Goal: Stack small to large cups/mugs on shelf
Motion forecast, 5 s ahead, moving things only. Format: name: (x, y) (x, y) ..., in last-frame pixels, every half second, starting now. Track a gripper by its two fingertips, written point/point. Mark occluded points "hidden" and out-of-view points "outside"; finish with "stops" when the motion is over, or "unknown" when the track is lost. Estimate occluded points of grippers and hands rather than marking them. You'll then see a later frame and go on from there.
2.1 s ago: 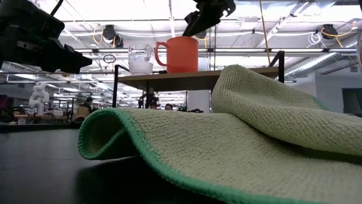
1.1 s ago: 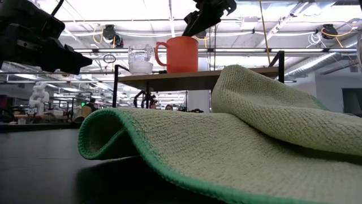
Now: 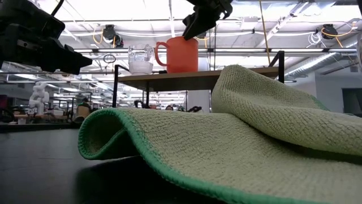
orange mug: (179, 55) (179, 55) (176, 56) (180, 57) (186, 50) (186, 46) (182, 52) (186, 53) stops
right gripper: (186, 40)/(180, 39) (184, 40)/(180, 39) (183, 40)/(181, 40) (189, 44)/(187, 42) (195, 35)/(193, 33) (199, 31)/(196, 29) (196, 37)/(193, 36) (199, 38)/(197, 37) stops

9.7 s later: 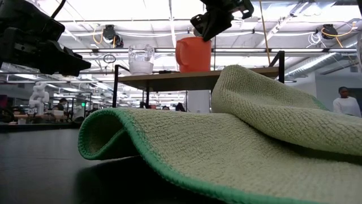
right gripper: (205, 41)/(202, 40) (205, 41)/(202, 39) (204, 41)/(202, 39) (204, 40)/(201, 39) (204, 40)/(201, 39) (204, 40)/(201, 39) (205, 40)/(203, 39) (206, 39)/(202, 38) (207, 39)/(201, 38) (208, 38)/(201, 37) (210, 25)/(206, 24)

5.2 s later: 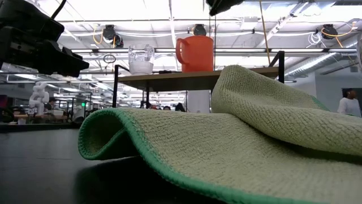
right gripper: (212, 16)/(209, 14) outside outside outside outside outside outside outside outside (354, 46)/(347, 47) (356, 56)/(340, 57)

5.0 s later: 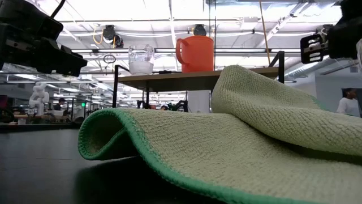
right gripper: (356, 56)/(340, 57) outside outside outside outside outside outside outside (345, 8)/(329, 16) (349, 9)/(333, 19) (339, 48)/(336, 48)

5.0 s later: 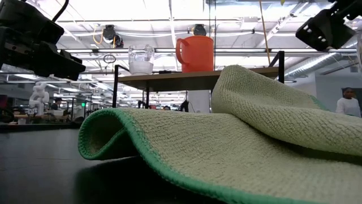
right gripper: (339, 48)/(336, 48) (352, 57)/(348, 56) (355, 74)/(350, 74) (353, 80)/(348, 79) (354, 81)/(349, 81) (360, 84)/(354, 83) (361, 78)/(358, 79) (361, 72)/(359, 70) (361, 71)/(359, 68) (361, 66)/(357, 64) (360, 62)/(356, 60)

